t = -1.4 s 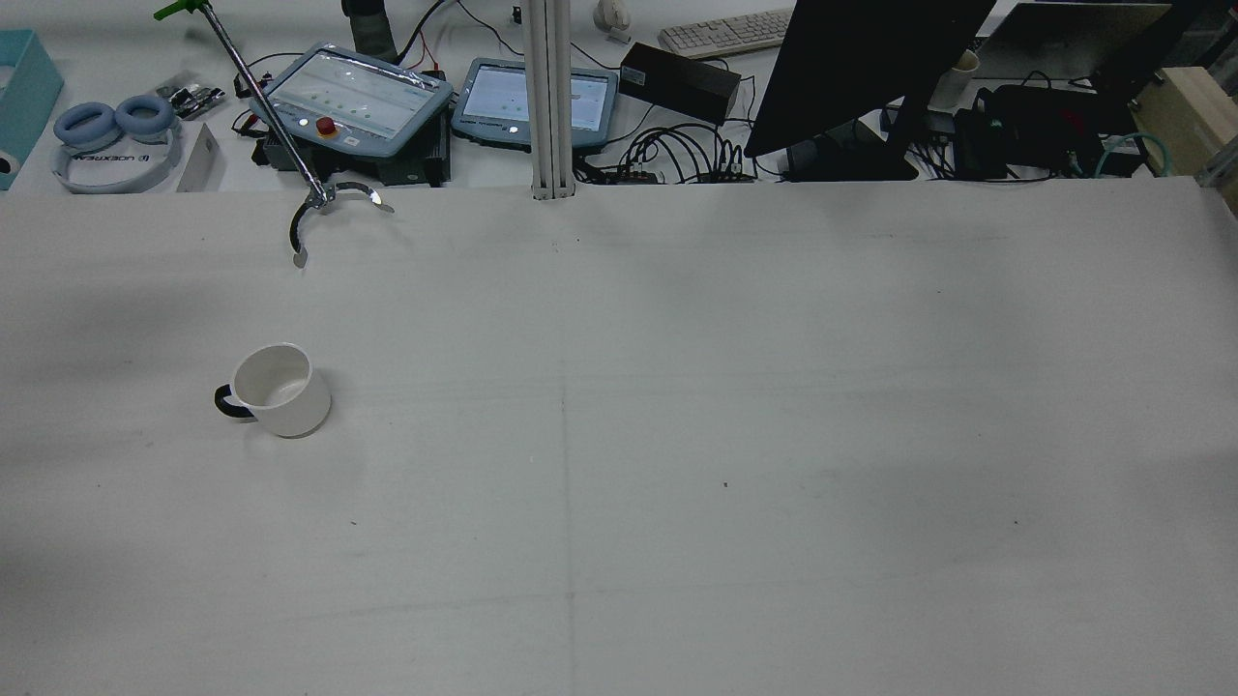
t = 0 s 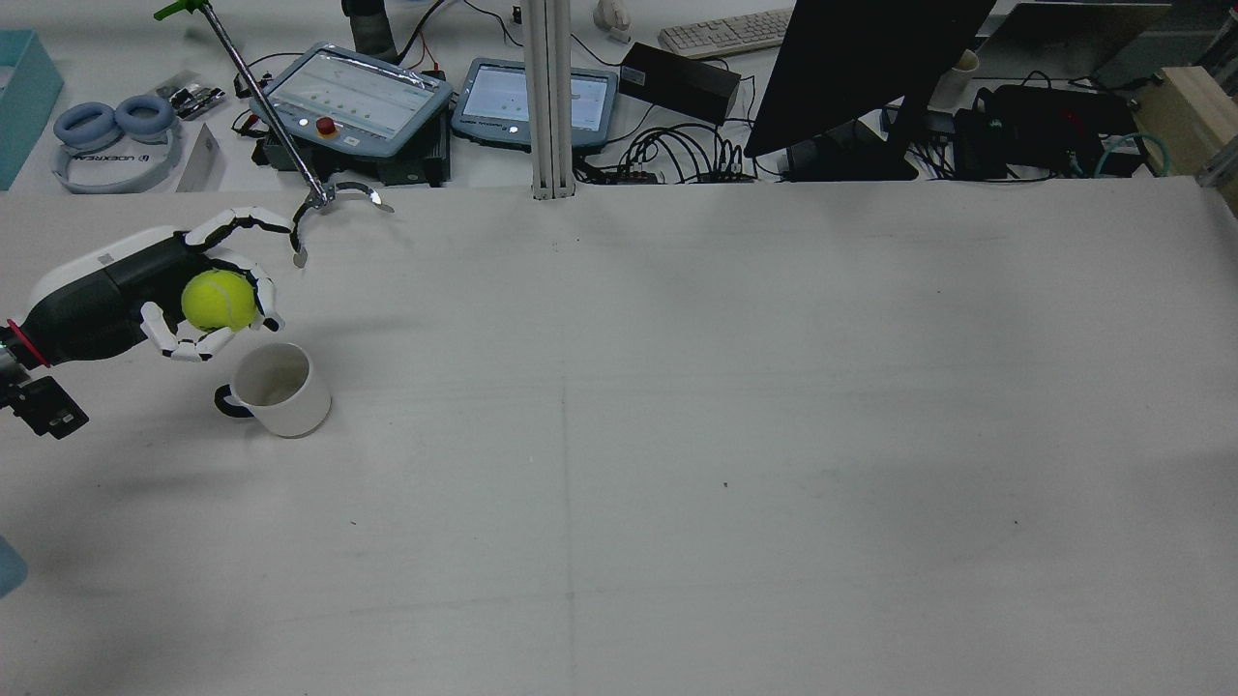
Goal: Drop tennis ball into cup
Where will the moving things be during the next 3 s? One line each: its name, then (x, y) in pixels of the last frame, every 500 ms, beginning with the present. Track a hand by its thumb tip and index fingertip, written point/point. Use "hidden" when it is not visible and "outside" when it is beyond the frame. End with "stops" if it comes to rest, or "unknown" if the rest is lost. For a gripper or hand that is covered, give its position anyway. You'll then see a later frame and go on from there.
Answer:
yellow tennis ball: (219, 302) (220, 302) (224, 303) (243, 330) (263, 357) (276, 376) (279, 384)
robot hand: (230, 331)/(290, 230) (234, 331)/(292, 225) (236, 329)/(290, 213) (221, 326)/(277, 217) (206, 323)/(263, 222) (160, 292)/(211, 190) (72, 223)/(107, 111)

